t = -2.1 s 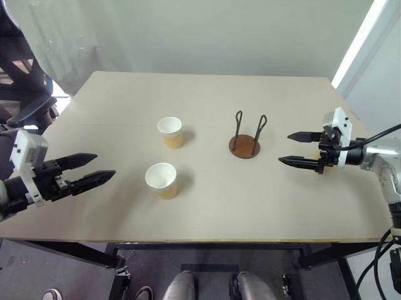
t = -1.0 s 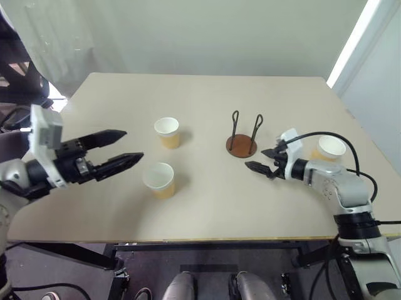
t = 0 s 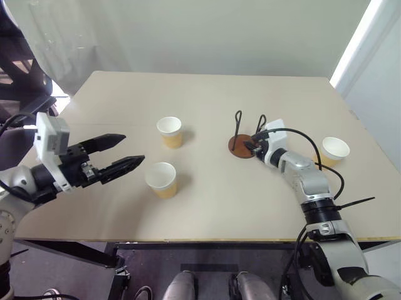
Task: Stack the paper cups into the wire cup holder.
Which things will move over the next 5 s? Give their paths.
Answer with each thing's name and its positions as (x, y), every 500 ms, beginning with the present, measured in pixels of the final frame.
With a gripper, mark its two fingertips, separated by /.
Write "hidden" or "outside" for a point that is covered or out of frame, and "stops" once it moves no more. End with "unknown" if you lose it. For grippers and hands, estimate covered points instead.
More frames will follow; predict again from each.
wire cup holder with wooden base: (246, 137) (235, 166) (225, 184) (225, 184) (226, 185) (226, 186) (227, 186) (227, 186) (227, 186) (225, 186) (223, 186)
yellow and white paper cup: (331, 152) (330, 152) (327, 152) (327, 152) (329, 153) (330, 154) (331, 154) (330, 155) (320, 143) (277, 142) (250, 149)
right gripper: (251, 137)/(244, 143) (241, 167)/(239, 170) (233, 183)/(232, 187) (234, 184)/(231, 189) (271, 167)/(266, 179) (308, 149)/(301, 169) (334, 145)/(325, 168) (336, 156)/(328, 174) (323, 146)/(320, 151) (284, 145)/(281, 150) (260, 153)/(256, 159)

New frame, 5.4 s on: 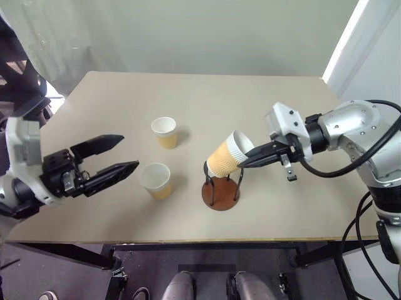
wire cup holder with wooden base: (222, 186) (222, 186) (219, 186) (219, 186) (219, 186) (219, 186) (220, 186) (222, 187) (223, 187) (227, 187) (230, 187)
yellow and white paper cup: (229, 155) (228, 160) (225, 159) (224, 166) (218, 180) (217, 181) (218, 181) (221, 181) (222, 181) (227, 181) (229, 181)
yellow and white paper cup: (157, 180) (157, 180) (157, 180) (157, 180) (156, 180) (154, 181) (155, 176) (179, 140) (211, 118) (222, 138) (229, 151)
yellow and white paper cup: (165, 133) (165, 133) (165, 133) (165, 133) (165, 133) (165, 133) (166, 132) (169, 131) (170, 131) (175, 131) (177, 131)
left gripper: (124, 137)/(140, 162) (122, 144)/(138, 167) (121, 144)/(138, 167) (122, 144)/(138, 168) (129, 148)/(143, 174) (154, 167)/(161, 194) (161, 176)/(165, 196) (185, 151)/(189, 156) (215, 135)/(218, 139) (223, 153)/(225, 158) (228, 165)/(229, 171)
right gripper: (241, 159)/(237, 166) (239, 165)/(236, 171) (236, 164)/(233, 171) (236, 161)/(237, 174) (235, 152)/(242, 176) (249, 133)/(252, 159) (251, 133)/(253, 160) (269, 133)/(270, 159) (290, 136)/(289, 162) (292, 139)/(289, 165) (293, 141)/(287, 167)

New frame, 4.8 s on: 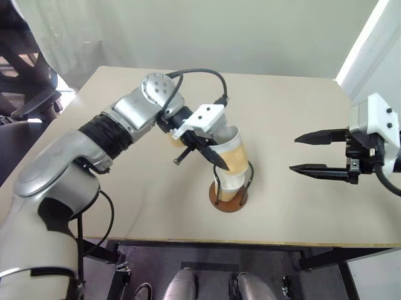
wire cup holder with wooden base: (230, 187) (230, 187) (230, 187) (230, 187) (235, 189) (235, 189) (235, 189) (235, 189) (236, 188) stops
yellow and white paper cup: (229, 181) (229, 181) (229, 181) (229, 181) (236, 183) (236, 183) (236, 183) (236, 183) (237, 182) (239, 181) (240, 182)
yellow and white paper cup: (229, 151) (231, 161) (233, 173) (231, 175) (237, 177) (237, 177) (237, 177) (237, 177) (238, 176) (241, 175) (242, 176)
yellow and white paper cup: (177, 131) (177, 131) (177, 131) (175, 131) (181, 131) (193, 117) (204, 103) (224, 99) (250, 135) (243, 151) (243, 152)
left gripper: (228, 164)/(229, 170) (230, 162)/(227, 175) (241, 145)/(229, 167) (192, 110)/(192, 131) (184, 121)/(189, 139) (196, 113)/(200, 125) (208, 105)/(211, 112) (226, 106)/(229, 110) (249, 142)/(250, 148) (243, 157)/(243, 164) (243, 158)/(242, 166)
right gripper: (294, 141)/(289, 167) (293, 142)/(287, 168) (294, 141)/(288, 167) (296, 137)/(290, 164) (291, 135)/(287, 162) (294, 131)/(290, 159) (298, 126)/(294, 156) (304, 124)/(300, 155) (318, 130)/(311, 162) (321, 132)/(313, 165) (319, 134)/(310, 166)

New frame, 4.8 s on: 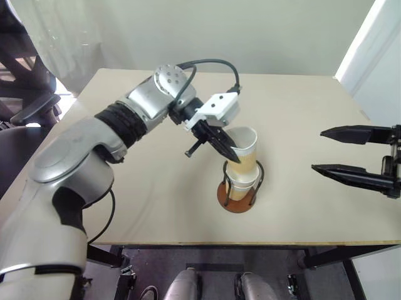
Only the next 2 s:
yellow and white paper cup: (242, 176) (242, 176) (242, 176) (240, 176) (234, 176)
yellow and white paper cup: (241, 150) (244, 156) (246, 163) (242, 171) (234, 171)
left gripper: (241, 157)/(241, 163) (246, 158)/(241, 169) (249, 159)/(239, 176) (243, 133)/(230, 158) (137, 101)/(151, 116)
right gripper: (320, 134)/(311, 166) (318, 133)/(309, 165) (316, 133)/(307, 165) (310, 133)/(301, 162) (306, 118)/(295, 137)

